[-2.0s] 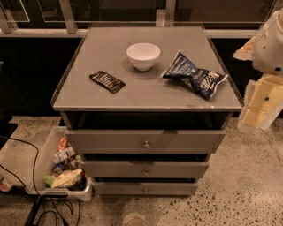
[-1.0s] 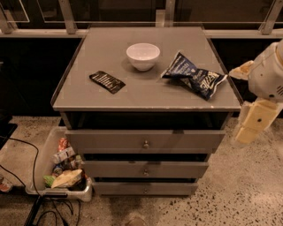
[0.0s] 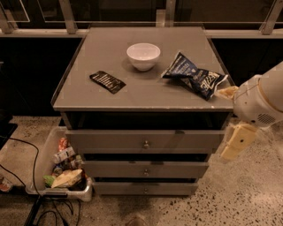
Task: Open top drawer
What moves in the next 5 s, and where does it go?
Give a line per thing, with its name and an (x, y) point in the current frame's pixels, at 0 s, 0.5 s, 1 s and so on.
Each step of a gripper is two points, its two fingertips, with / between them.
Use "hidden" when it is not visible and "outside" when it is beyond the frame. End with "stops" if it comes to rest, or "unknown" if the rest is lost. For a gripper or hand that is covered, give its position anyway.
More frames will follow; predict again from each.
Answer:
robot gripper: (214, 93)/(225, 160) (205, 110)/(211, 174) (198, 118)/(205, 180) (193, 122)/(199, 181) (190, 124)/(193, 179) (187, 125)/(187, 176) (185, 123)/(184, 171) (184, 123)/(182, 168) (183, 125)/(179, 157) (183, 129)/(180, 152) (182, 133)/(182, 147)

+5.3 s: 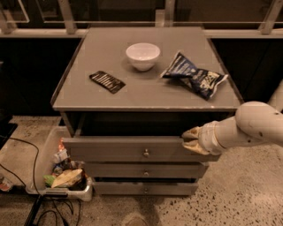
gray wooden drawer with knob: (145, 136) (145, 137) (145, 138) (145, 137) (145, 136) (145, 138) (145, 139) (145, 141) (145, 142) (145, 143) (145, 145)
robot gripper: (182, 136)/(183, 144) (181, 137)/(182, 146) (181, 138)/(181, 147) (183, 136)/(181, 164) (188, 131)/(183, 177) (188, 134)/(184, 163) (187, 137)/(185, 156) (187, 139)/(186, 154) (187, 140)/(186, 155) (187, 141)/(186, 157) (188, 144)/(187, 161)

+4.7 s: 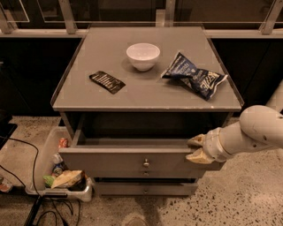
gray wooden drawer with knob: (145, 143) (145, 145) (144, 148) (144, 151) (145, 153) (144, 154) (144, 155) (144, 158) (143, 162) (143, 166) (144, 166)
robot gripper: (187, 142)/(186, 157) (188, 146)/(187, 162) (188, 151)/(188, 168) (190, 155)/(190, 171) (191, 158)/(191, 174) (192, 160)/(192, 177) (193, 161)/(194, 179) (196, 161)/(197, 194) (198, 172)/(199, 197) (200, 180)/(201, 199) (202, 181)/(203, 200)

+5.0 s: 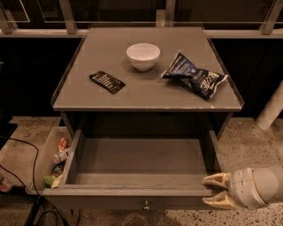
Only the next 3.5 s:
gray wooden drawer with knob: (144, 166) (144, 166) (144, 166) (144, 169) (144, 174) (144, 177) stops
robot gripper: (202, 181)/(203, 200) (201, 182)/(202, 200) (203, 183)/(206, 209) (207, 187)/(212, 218) (210, 197)/(214, 217) (211, 204)/(215, 217) (211, 204)/(214, 218) (215, 185)/(224, 224)

